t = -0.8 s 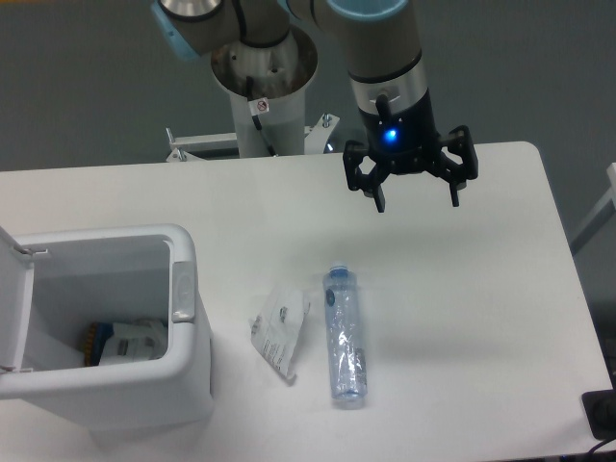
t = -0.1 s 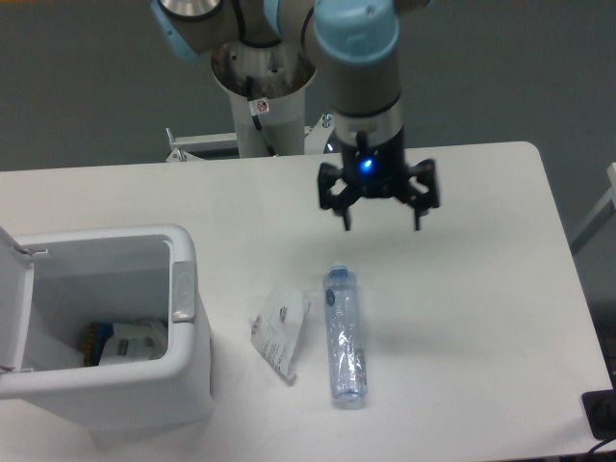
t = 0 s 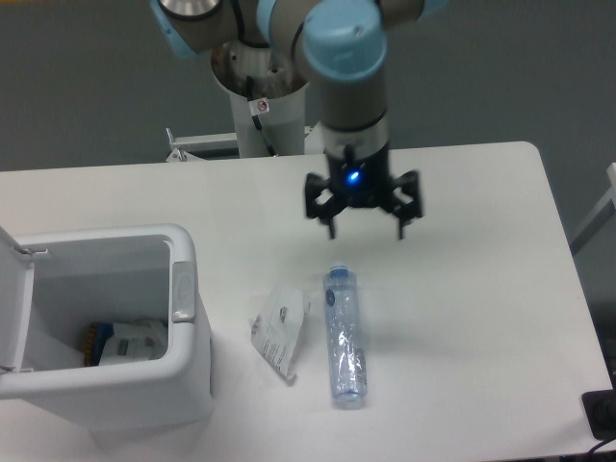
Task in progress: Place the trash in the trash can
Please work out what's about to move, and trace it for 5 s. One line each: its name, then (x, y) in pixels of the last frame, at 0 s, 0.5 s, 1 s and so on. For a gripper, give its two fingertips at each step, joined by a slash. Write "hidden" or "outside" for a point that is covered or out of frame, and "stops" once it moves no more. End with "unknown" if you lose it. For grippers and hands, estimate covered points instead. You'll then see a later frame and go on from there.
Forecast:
white plastic wrapper: (280, 332) (280, 332) (279, 335) (285, 343) (301, 360) (284, 344) (152, 296) (107, 305) (127, 333) stops
gripper: (400, 231)/(339, 232) (316, 286)/(263, 276) (314, 311)/(264, 300) (291, 308)/(291, 308) (292, 318)/(292, 318) (321, 317)/(321, 317) (162, 226)/(162, 226) (107, 258)/(78, 246) (177, 260)/(92, 235) (401, 300)/(336, 301) (416, 336)/(357, 336)

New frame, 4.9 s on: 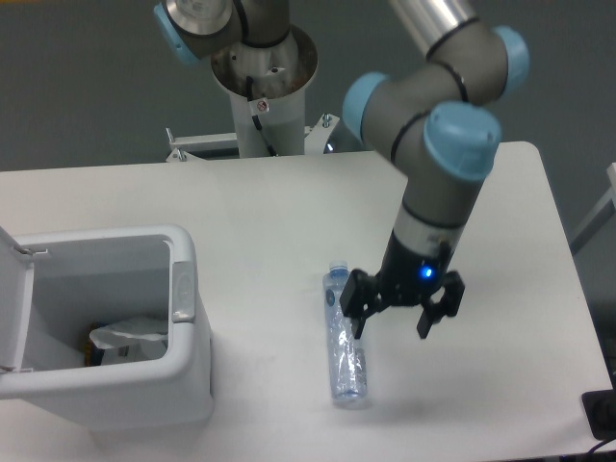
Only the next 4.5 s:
clear plastic bottle: (345, 336) (345, 336) (345, 336) (345, 336) (348, 336) (353, 336) (363, 343) (316, 346) (174, 334) (96, 321)
gripper: (419, 332)/(359, 332) (391, 373)/(336, 368) (374, 373)/(321, 367) (365, 376)/(324, 371) (364, 376)/(329, 372) (371, 377)/(337, 373) (377, 375)/(351, 373) (388, 394)/(351, 389) (168, 347)/(123, 331) (70, 355)/(11, 325)

